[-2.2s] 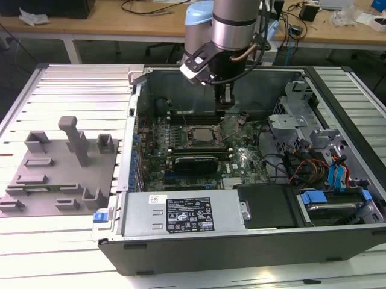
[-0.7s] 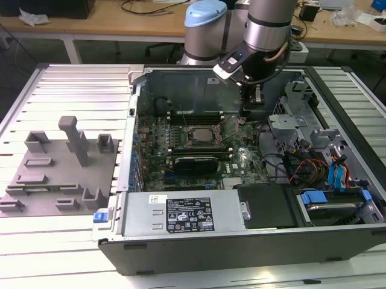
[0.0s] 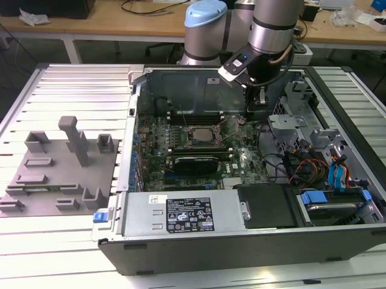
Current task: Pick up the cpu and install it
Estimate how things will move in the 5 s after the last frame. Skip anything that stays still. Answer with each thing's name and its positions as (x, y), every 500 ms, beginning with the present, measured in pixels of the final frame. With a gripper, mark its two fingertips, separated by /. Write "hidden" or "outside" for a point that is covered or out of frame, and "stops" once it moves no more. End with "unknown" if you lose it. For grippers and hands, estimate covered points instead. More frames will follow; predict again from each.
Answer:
metal CPU socket retention plate: (228, 128) (228, 128) (228, 128) (228, 128) (228, 128) (228, 128) (228, 128) (227, 127) (224, 126) (220, 124) (214, 127)
gripper: (247, 118)/(247, 117) (247, 118)/(247, 118) (247, 120)/(246, 120) (245, 125)/(245, 124) (245, 125)/(245, 124) (243, 125)/(243, 125) (242, 125)/(242, 125) (239, 125)/(239, 125) (236, 125)/(236, 125) (231, 125)/(231, 125) (225, 125)/(225, 125)

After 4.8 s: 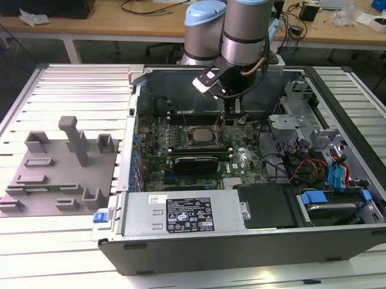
metal CPU socket retention plate: (219, 124) (208, 132) (203, 135) stops
gripper: (227, 125)/(227, 125) (219, 125)/(219, 125) (217, 125)/(217, 125) (214, 125)/(214, 125) (214, 125)/(214, 125) (212, 127)/(212, 127) (211, 129)/(211, 129) (209, 130)/(209, 130) stops

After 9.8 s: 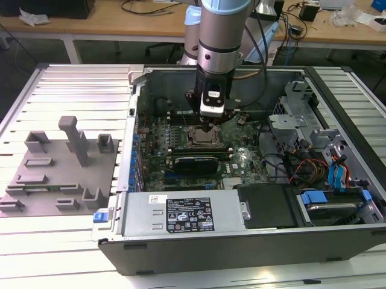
gripper: (207, 131)/(206, 131) (207, 131)/(207, 131) (207, 131)/(207, 131) (207, 131)/(207, 131) (207, 131)/(207, 131) (207, 131)/(207, 131) (207, 132)/(207, 132) (207, 132)/(206, 132) (206, 132)/(206, 132) (205, 134)/(205, 134) (199, 135)/(199, 135)

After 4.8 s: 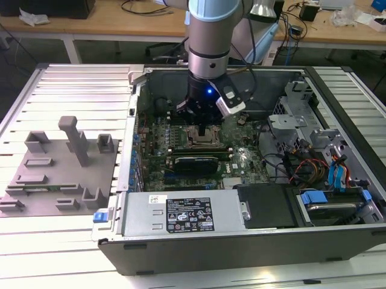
gripper: (202, 135)/(202, 135) (194, 136)/(194, 136) (192, 137)/(192, 137) stops

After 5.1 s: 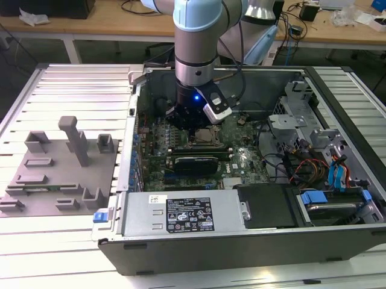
gripper: (191, 139)/(191, 139) (191, 137)/(191, 137) (192, 133)/(191, 133) (192, 132)/(192, 132) (195, 132)/(195, 132) (201, 131)/(200, 132) (206, 131)/(205, 131) (207, 131)/(207, 131) (208, 129)/(207, 129) stops

